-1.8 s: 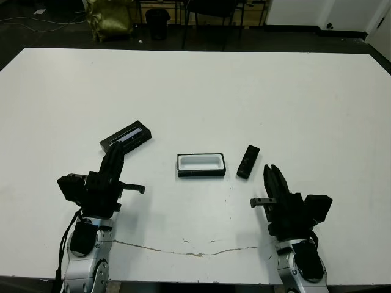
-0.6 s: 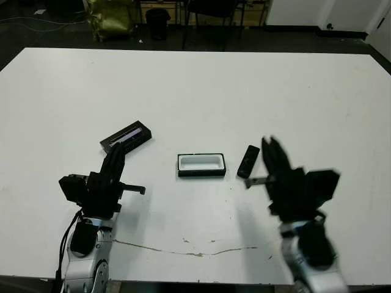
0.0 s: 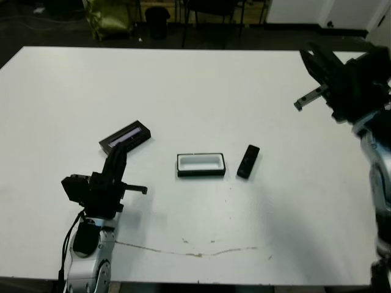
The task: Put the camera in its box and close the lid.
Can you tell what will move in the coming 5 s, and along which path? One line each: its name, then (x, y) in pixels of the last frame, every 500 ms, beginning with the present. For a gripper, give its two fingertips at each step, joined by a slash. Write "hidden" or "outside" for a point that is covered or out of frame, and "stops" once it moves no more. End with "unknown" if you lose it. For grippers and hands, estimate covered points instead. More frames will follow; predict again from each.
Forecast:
black pocket camera: (248, 162) (249, 162) (249, 162) (249, 162) (250, 162) (251, 163) (252, 164) (256, 167) (259, 170) (261, 174) (262, 177)
right gripper: (301, 49)/(310, 43) (265, 74)/(268, 67) (251, 99)/(253, 93) (240, 121)/(240, 115) (242, 131)/(242, 125) (244, 140)/(244, 135) (247, 148)/(247, 143) (252, 152)/(252, 147) (256, 159)/(255, 154) (259, 166)/(259, 160) (266, 170)/(265, 164)

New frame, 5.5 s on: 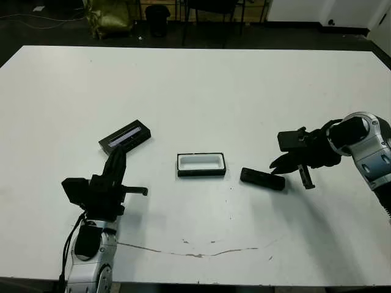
right gripper: (271, 173)/(269, 167) (272, 177)/(271, 172) (274, 174)/(273, 169) (282, 153)/(282, 147) (286, 134)/(288, 126) (285, 152)/(290, 141) (276, 183)/(288, 152) (270, 197)/(286, 155) (265, 203)/(282, 161) (261, 203)/(277, 162) (259, 195)/(271, 165)

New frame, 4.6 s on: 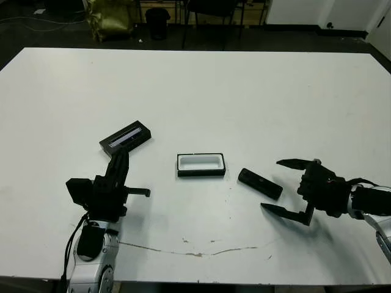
black pocket camera: (261, 184) (261, 184) (261, 184) (261, 184) (260, 184) (257, 186) (255, 188) (248, 172) (240, 152) (230, 142) (217, 151)
right gripper: (260, 203)/(276, 162) (258, 193)/(270, 165) (258, 195)/(268, 168) (258, 196)/(267, 170) (258, 197)/(265, 173) (256, 198)/(263, 179) (255, 200)/(260, 185) (249, 184)/(254, 169) (241, 164)/(247, 148) (232, 154)/(236, 137) (221, 160)/(223, 144)

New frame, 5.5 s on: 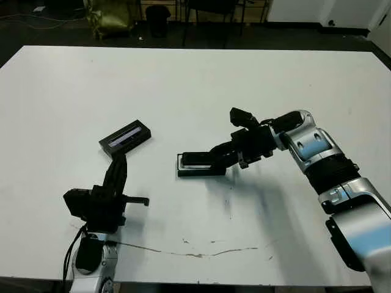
left gripper: (120, 154)/(125, 154) (121, 154)/(126, 154) (122, 154)/(127, 154) (123, 155)/(127, 155) (123, 155)/(127, 155) (123, 155)/(127, 155) (123, 155)/(127, 155) (121, 154)/(125, 154) (109, 148)/(114, 148) (108, 131)/(119, 141) (106, 115)/(123, 134)
right gripper: (210, 167)/(209, 152) (209, 167)/(208, 152) (208, 167)/(207, 152) (207, 168)/(206, 152) (206, 172)/(203, 151) (205, 180)/(199, 150) (205, 187)/(195, 148) (211, 122)/(232, 89) (262, 139)/(280, 130) (265, 145)/(279, 139) (269, 152)/(278, 148)

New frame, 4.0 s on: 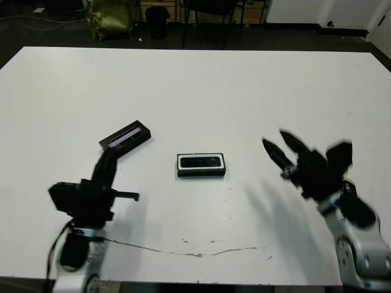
left gripper: (109, 148)/(114, 148) (108, 131)/(119, 141) (106, 115)/(123, 134) (105, 98)/(128, 127) (107, 108)/(130, 128) (109, 112)/(132, 133) (110, 117)/(133, 138) (111, 121)/(134, 142) (111, 125)/(134, 146) (111, 128)/(133, 151) (111, 129)/(133, 153)
right gripper: (262, 139)/(280, 130) (265, 145)/(279, 139) (269, 152)/(278, 148) (272, 159)/(277, 157) (269, 160)/(275, 158) (269, 161)/(275, 159) (269, 162)/(275, 160) (271, 162)/(276, 161) (272, 163)/(277, 162) (273, 164)/(279, 163) (274, 166)/(279, 165)

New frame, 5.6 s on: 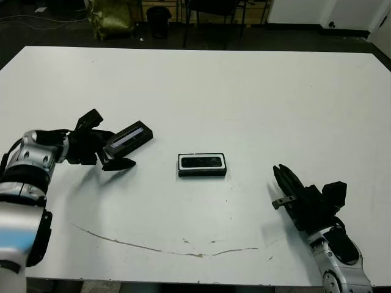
black box lid: (128, 141) (132, 129) (137, 117) (153, 106) (185, 133) (181, 155) (184, 157) (188, 156) (192, 156) (196, 155) (198, 158)
left gripper: (117, 136)/(136, 163) (120, 125)/(136, 149) (123, 115)/(136, 135) (139, 104)/(148, 125) (170, 126)/(174, 150) (168, 149)/(173, 171) (172, 152)/(177, 173) (176, 151)/(180, 173) (180, 151)/(184, 173) (185, 150)/(187, 173) (187, 151)/(189, 174)

